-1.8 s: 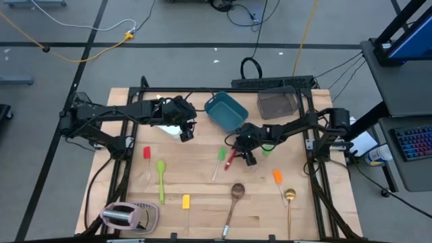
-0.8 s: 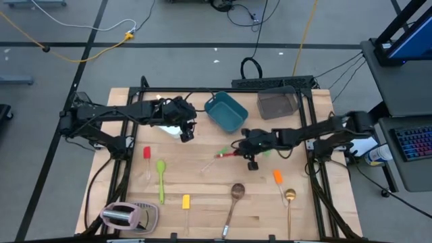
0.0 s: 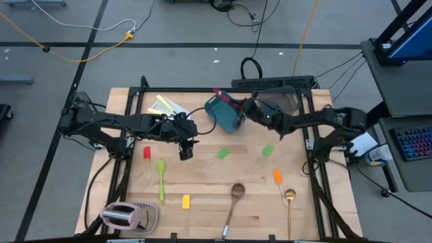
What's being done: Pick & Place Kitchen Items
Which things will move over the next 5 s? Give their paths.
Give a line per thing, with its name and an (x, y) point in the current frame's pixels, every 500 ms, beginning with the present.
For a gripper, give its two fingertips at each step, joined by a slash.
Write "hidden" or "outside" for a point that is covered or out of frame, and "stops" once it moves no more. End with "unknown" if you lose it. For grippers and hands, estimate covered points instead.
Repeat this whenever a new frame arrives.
red spoon: (230, 101) (232, 101) (233, 108) (235, 111) stops
lime green spoon: (161, 179) (161, 179) (161, 179) (161, 179) (161, 179) (161, 179) (161, 179) (161, 179) (161, 179) (166, 176) (184, 165)
robot's left gripper: (198, 134)/(199, 140) (198, 136)/(199, 143) (198, 135)/(199, 142) (198, 135)/(199, 142) (196, 136)/(198, 142) (181, 155)/(185, 159) (161, 172)/(167, 173) (154, 177)/(160, 178) (157, 181)/(163, 181) (162, 179)/(162, 179) (185, 166)/(185, 166)
robot's right gripper: (228, 101)/(229, 99) (230, 100)/(231, 99) (231, 108)/(232, 106) (228, 109)/(231, 105) (230, 124)/(232, 118) (233, 147)/(233, 141) stops

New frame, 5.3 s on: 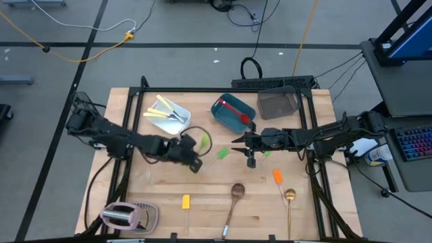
lime green spoon: (198, 153) (207, 128) (216, 106) (227, 106) (226, 110) (225, 111) (227, 112) stops
robot's left gripper: (198, 153)/(198, 153) (214, 123)/(214, 124) (217, 107)/(217, 107) (226, 105)/(225, 106) (224, 110)/(223, 111) (227, 108)/(226, 113) (221, 106)/(222, 113) (216, 114)/(218, 121) (216, 115)/(218, 121) (218, 114)/(219, 120) (220, 112)/(222, 118)
robot's right gripper: (232, 148)/(232, 142) (232, 148)/(232, 142) (232, 148)/(232, 142) (232, 148)/(232, 142) (234, 149)/(234, 144) (235, 149)/(236, 144) (241, 157)/(241, 153) (245, 169)/(246, 165) (273, 202)/(277, 200) (287, 212)/(292, 211) (289, 209)/(292, 208)

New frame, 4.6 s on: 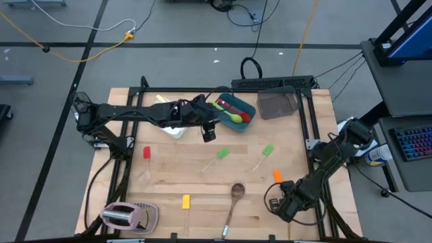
gold metal spoon: (290, 211) (289, 211) (283, 199) (276, 184) (265, 168) (247, 156) (238, 148) (241, 146) (251, 150) (257, 147) (257, 146)
robot's left gripper: (218, 113)/(220, 120) (220, 112)/(222, 118) (220, 112)/(222, 118) (220, 112)/(222, 119) (223, 132)/(225, 137) (230, 151)/(231, 157) (239, 146)/(241, 151) (239, 137)/(241, 143) stops
robot's right gripper: (288, 211)/(292, 210) (290, 208)/(291, 208) (289, 205)/(289, 205) (277, 182)/(277, 182) (265, 160)/(265, 160) (242, 152)/(242, 152) (232, 142)/(232, 142) (233, 140)/(233, 140) (236, 142)/(236, 141) (250, 152)/(253, 147) (254, 150)/(255, 149)

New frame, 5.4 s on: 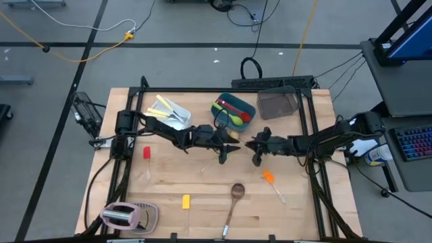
gold metal spoon: (247, 142) (245, 130) (241, 136) (235, 139) (231, 139) (226, 134) (220, 121) (224, 110) (226, 110) (232, 102) (235, 103)
robot's left gripper: (239, 143)/(240, 149) (242, 145)/(242, 152) (242, 144)/(242, 151) (242, 141)/(242, 148) (242, 144)/(242, 145) (239, 147)/(239, 147) (221, 126)/(222, 126) (215, 103)/(215, 103) (218, 97)/(218, 97) (223, 93)/(222, 94) (227, 100)/(226, 101)
robot's right gripper: (244, 143)/(244, 143) (246, 131)/(246, 131) (242, 137)/(242, 136) (231, 140)/(231, 139) (231, 140)/(231, 138) (242, 141)/(242, 137) (254, 141)/(254, 138) stops

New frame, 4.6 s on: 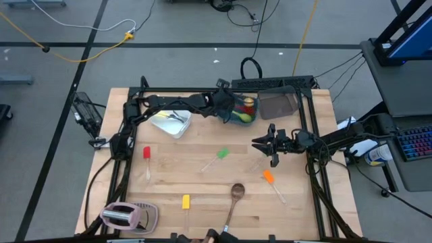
wooden spoon: (233, 207) (233, 207) (233, 207) (233, 207) (233, 207) (233, 207) (233, 207) (233, 207) (233, 206) (232, 204) (233, 191)
robot's left gripper: (222, 92)/(222, 93) (228, 101)/(227, 103) (223, 104)/(222, 105) (225, 105)/(224, 106) (222, 102)/(222, 104) (218, 94)/(218, 100) (212, 105)/(213, 110) (200, 118)/(202, 123) (195, 126)/(197, 131) (195, 134)/(197, 139) (195, 132)/(197, 137)
robot's right gripper: (252, 144)/(252, 141) (252, 144)/(252, 141) (252, 144)/(252, 141) (252, 145)/(251, 141) (252, 144)/(252, 141) (252, 144)/(252, 141) (251, 153)/(250, 149) (235, 181)/(232, 172) (235, 206)/(231, 199) (234, 209)/(230, 203) (230, 195)/(229, 193)

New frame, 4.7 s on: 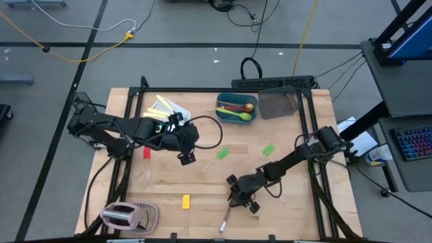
wooden spoon: (232, 203) (234, 184) (237, 164) (240, 148) (242, 135) (242, 134) (242, 133) (242, 133) (233, 129) (228, 121) (229, 113)
robot's left gripper: (195, 133)/(197, 139) (195, 129)/(197, 135) (194, 122)/(196, 127) (200, 115)/(201, 120) (215, 121)/(216, 126) (226, 127)/(226, 136) (226, 125)/(226, 135) (226, 130)/(226, 132) (224, 131)/(224, 133) (220, 114)/(220, 115) (219, 102)/(219, 104)
robot's right gripper: (233, 202)/(229, 196) (228, 191)/(228, 190) (232, 167)/(232, 166) (240, 145)/(240, 143) (240, 136)/(240, 134) (237, 134)/(237, 133) (237, 134)/(237, 132) (237, 134)/(237, 131) (239, 139)/(240, 133) (239, 143)/(240, 135) (242, 149)/(243, 142)

